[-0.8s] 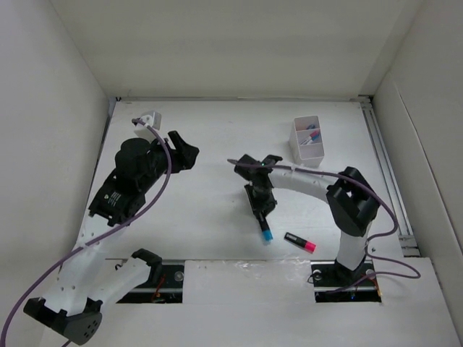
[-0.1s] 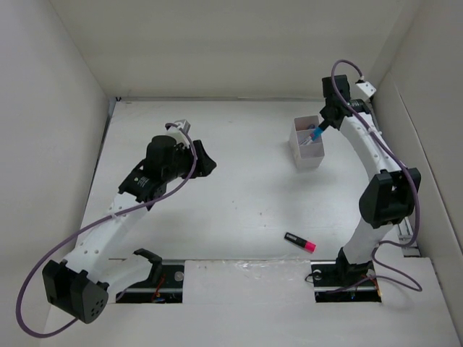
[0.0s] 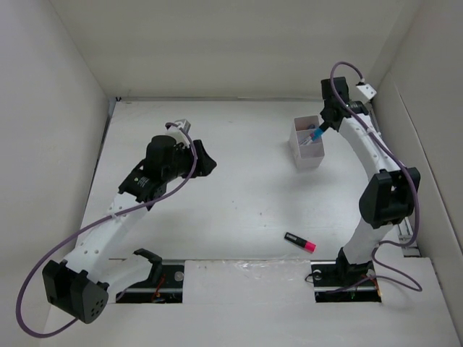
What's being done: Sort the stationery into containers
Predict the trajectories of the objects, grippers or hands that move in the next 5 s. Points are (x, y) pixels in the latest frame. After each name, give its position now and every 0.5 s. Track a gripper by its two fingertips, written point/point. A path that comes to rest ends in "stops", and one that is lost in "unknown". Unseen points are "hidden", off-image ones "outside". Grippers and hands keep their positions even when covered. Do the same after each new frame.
black highlighter with blue cap: (322, 129) (317, 136) (312, 146) (311, 153) stops
black highlighter with pink cap: (300, 242) (300, 242) (300, 242) (300, 242) (300, 242) (297, 244) (291, 250) (281, 241) (287, 184) (314, 135) (314, 147)
robot's left gripper: (200, 163)/(215, 163) (201, 164)/(216, 164) (202, 164)/(217, 164) (202, 163)/(217, 163) (197, 150)/(213, 151) (190, 145)/(207, 145) (187, 147)/(203, 147) (186, 148)/(202, 148) (192, 149)/(208, 150) (192, 152)/(218, 152) (194, 153)/(220, 153)
robot's right gripper: (332, 116)/(336, 120) (323, 129)/(327, 133) (318, 130)/(324, 136) (288, 169)/(290, 169) (274, 220)/(297, 219) (281, 238)/(303, 238) (279, 242)/(289, 243) (277, 239)/(283, 239) (282, 154)/(286, 156) (324, 120)/(327, 124) (324, 131)/(328, 136)

